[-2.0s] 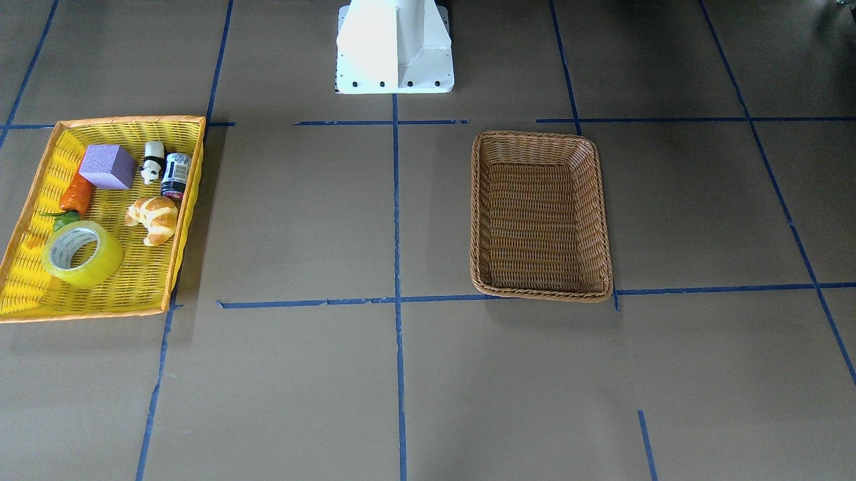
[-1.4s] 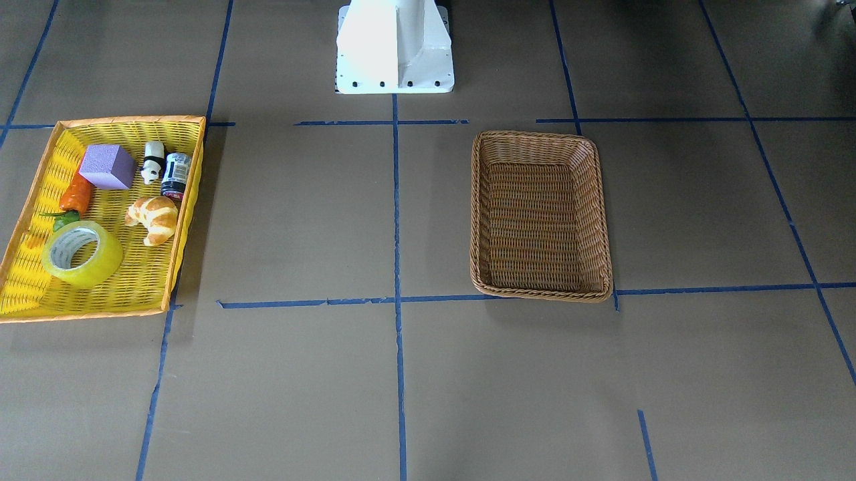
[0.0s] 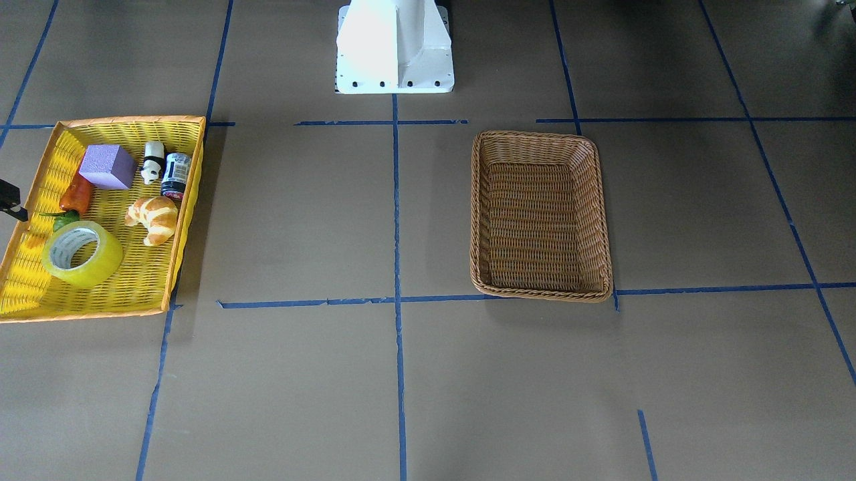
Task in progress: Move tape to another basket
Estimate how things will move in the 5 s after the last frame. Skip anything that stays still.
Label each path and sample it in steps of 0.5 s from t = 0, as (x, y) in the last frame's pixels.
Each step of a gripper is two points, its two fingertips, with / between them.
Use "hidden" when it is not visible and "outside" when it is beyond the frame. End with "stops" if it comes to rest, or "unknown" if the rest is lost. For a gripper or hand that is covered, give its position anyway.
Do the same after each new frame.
yellow tape roll: (83, 254) (83, 254) (83, 254) (115, 239) (146, 224) (177, 210) (253, 154) (316, 83) (344, 41) (352, 15) (359, 4)
robot's left gripper: outside outside outside outside outside outside/(824, 181) (732, 183)/(701, 174) (572, 134)/(541, 109) (437, 40)/outside outside outside
robot's right gripper: (22, 217)/outside (58, 236)/(7, 255) (69, 252)/(21, 270) (72, 261)/(50, 270) (79, 261)/(69, 266) (153, 223)/(143, 226) (258, 149)/(250, 153) (328, 84)/(322, 90) (343, 37)/(340, 45) (353, 7)/(351, 16) outside/(357, 5)

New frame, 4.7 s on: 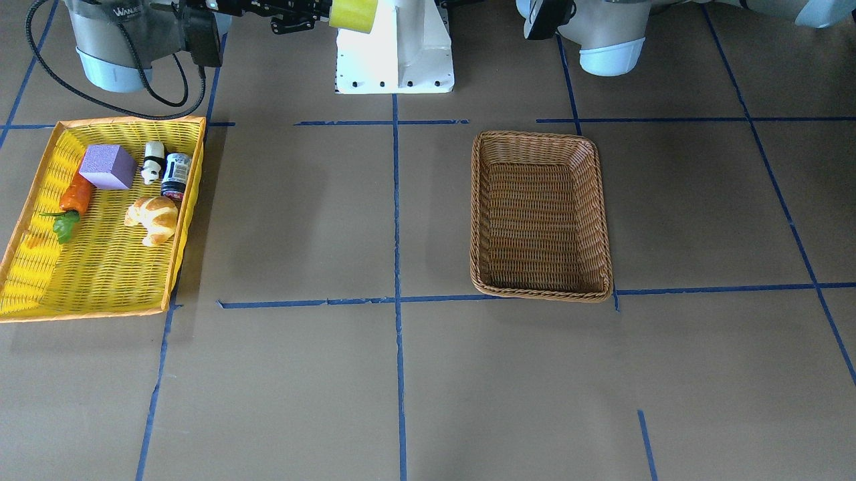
yellow tape roll: (354, 5) (361, 3) (368, 1) (376, 1) (384, 1) (416, 19) (463, 82) (515, 171) (534, 204) stops
robot's left gripper: outside outside outside outside outside outside (448, 116)/(447, 116) (498, 198)/(498, 198) (516, 205)/(516, 205) (513, 209)/(513, 209) (515, 213)/(514, 213)
robot's right gripper: (355, 2)/(353, 11) outside/(358, 3) outside/(364, 0) outside outside/(359, 12) outside/(313, 34) (224, 89)/(215, 115) (120, 176)/(91, 190) (104, 197)/(62, 209) (115, 205)/(72, 214) (119, 205)/(75, 216)

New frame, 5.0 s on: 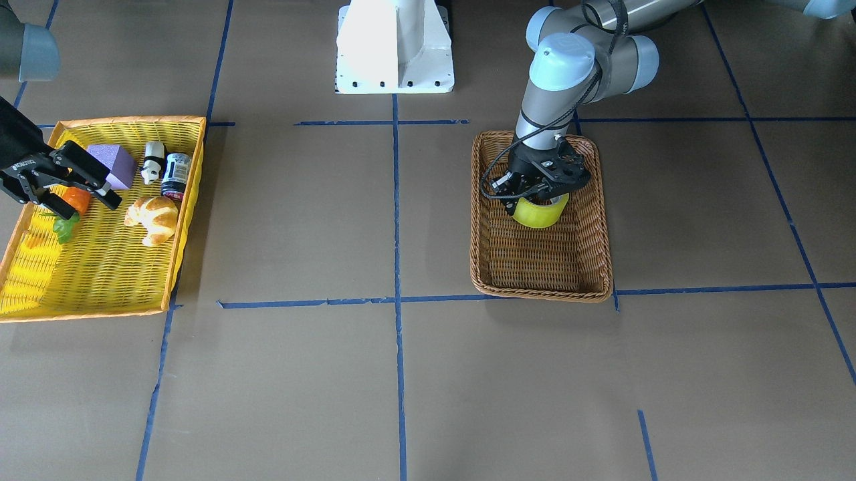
robot's left gripper: (515, 213)/(514, 213) (526, 214)/(514, 218) (618, 211)/(572, 219) (828, 211)/(772, 207) outside outside outside outside outside outside outside
robot's right gripper: (119, 205)/(75, 215) (122, 207)/(78, 218) (83, 212)/(35, 222) outside outside outside outside outside outside outside outside

